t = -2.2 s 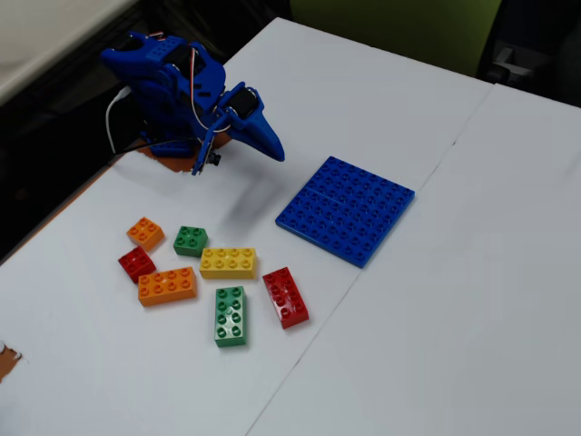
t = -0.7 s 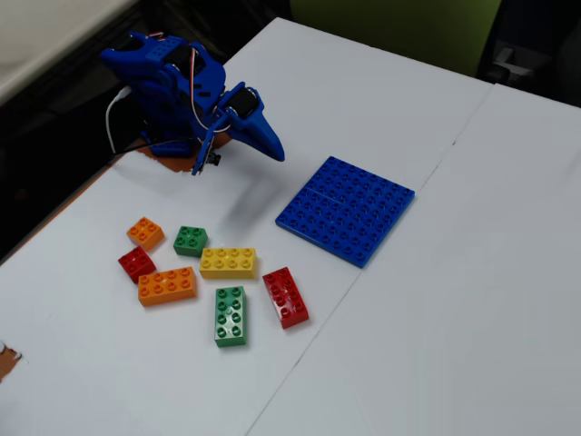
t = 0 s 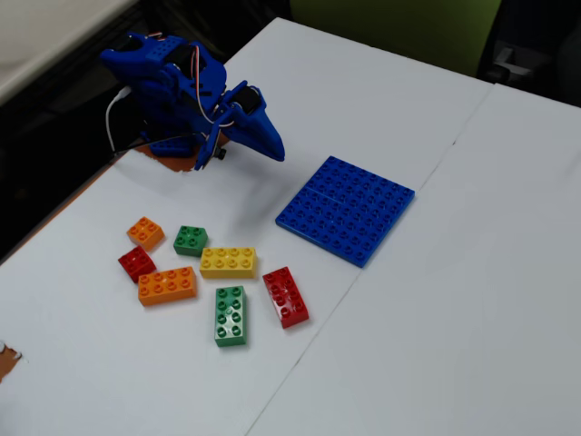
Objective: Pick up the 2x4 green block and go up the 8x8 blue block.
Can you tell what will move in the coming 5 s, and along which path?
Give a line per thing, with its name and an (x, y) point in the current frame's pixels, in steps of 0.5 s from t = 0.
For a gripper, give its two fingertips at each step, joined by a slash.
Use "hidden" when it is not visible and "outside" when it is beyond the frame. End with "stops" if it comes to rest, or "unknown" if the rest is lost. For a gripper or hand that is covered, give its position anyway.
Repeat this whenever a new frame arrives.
green 2x4 block: (231, 316) (231, 316) (231, 316) (231, 316) (231, 316) (231, 316) (231, 316) (230, 317) (233, 271) (270, 222) (315, 175)
gripper: (282, 170)/(282, 170) (265, 168)/(265, 168) (242, 187)/(242, 187) (231, 251)/(245, 249) (218, 297)/(247, 291) (216, 319)/(245, 314) (217, 327)/(246, 320) (218, 330)/(246, 323) (216, 300)/(238, 294) (222, 175)/(242, 164) (322, 119)/(340, 103)

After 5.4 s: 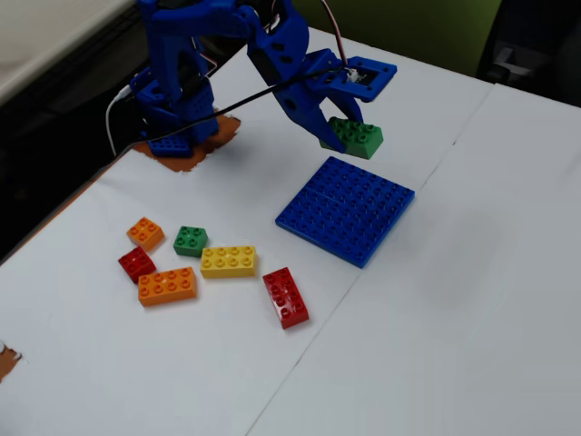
green 2x4 block: (351, 137) (345, 155) (338, 173) (339, 170) (341, 167) stops
gripper: (348, 153)/(362, 138) (349, 172)/(362, 157) (334, 189)/(348, 174) (334, 184)/(349, 169) (338, 180)/(351, 166) stops

